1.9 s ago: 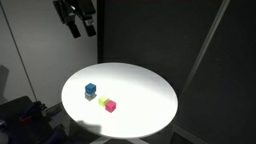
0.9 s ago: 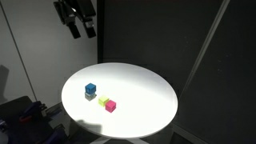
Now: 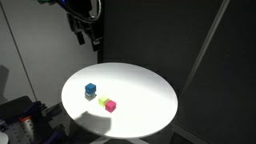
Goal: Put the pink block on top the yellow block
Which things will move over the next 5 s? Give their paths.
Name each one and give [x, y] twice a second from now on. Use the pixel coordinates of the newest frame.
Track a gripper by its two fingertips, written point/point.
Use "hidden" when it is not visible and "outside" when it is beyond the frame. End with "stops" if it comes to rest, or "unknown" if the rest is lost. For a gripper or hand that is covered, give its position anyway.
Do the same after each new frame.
gripper: [96, 52]/[83, 45] [103, 61]/[90, 55] [108, 71]/[95, 64] [109, 78]/[97, 71] [109, 78]/[97, 71] [109, 78]/[96, 71] [108, 81]/[96, 73] [111, 83]/[99, 76] [112, 87]/[100, 81] [113, 91]/[102, 85] [113, 96]/[102, 90]

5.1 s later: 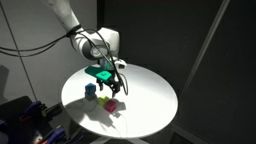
gripper: [113, 97]/[102, 91] [115, 101]/[104, 95] [116, 102]/[105, 96] [116, 103]/[106, 97] [117, 103]/[106, 97] [116, 103]/[106, 98] [116, 104]/[106, 98] stops

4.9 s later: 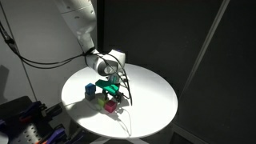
pink block: [111, 106] [111, 106] [111, 106] [111, 106] [111, 107] [111, 107] [113, 108] [114, 108] [116, 105] [118, 98] [116, 91]
gripper: [117, 106]/[106, 100] [117, 106]/[107, 101] [117, 107]/[107, 102] [117, 108]/[107, 102] [117, 109]/[107, 103] [115, 109]/[109, 105] [115, 109]/[110, 106] [117, 109]/[111, 105] [119, 105]/[113, 102] [121, 99]/[115, 95] [119, 92]/[112, 89]

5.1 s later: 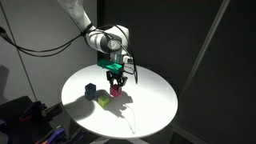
pink block: [116, 90] [111, 88] [107, 87] [105, 87] [103, 88] [102, 89] [103, 89] [103, 90] [104, 91] stops
gripper: [118, 91]/[112, 88] [114, 88]/[107, 85] [110, 87]/[103, 84] [107, 88]/[101, 85] [105, 88]/[99, 85] [104, 89]/[98, 86] [105, 89]/[99, 86] [106, 90]/[101, 87] [106, 91]/[101, 88] [106, 92]/[101, 89] [106, 93]/[100, 90]

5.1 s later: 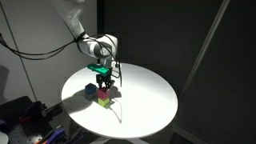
gripper: [106, 93]/[100, 90] [106, 93]/[101, 91] [106, 94]/[101, 92] [107, 95]/[100, 91] [108, 94]/[99, 90] [109, 93]/[100, 88] [111, 88]/[101, 83] [110, 85]/[100, 80] [108, 82]/[99, 77] [107, 76]/[98, 71] [106, 70]/[97, 65]

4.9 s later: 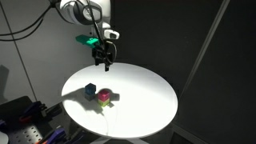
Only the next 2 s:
gripper: [106, 71]/[97, 66] [101, 66]/[92, 60] [97, 64]/[87, 58] stops

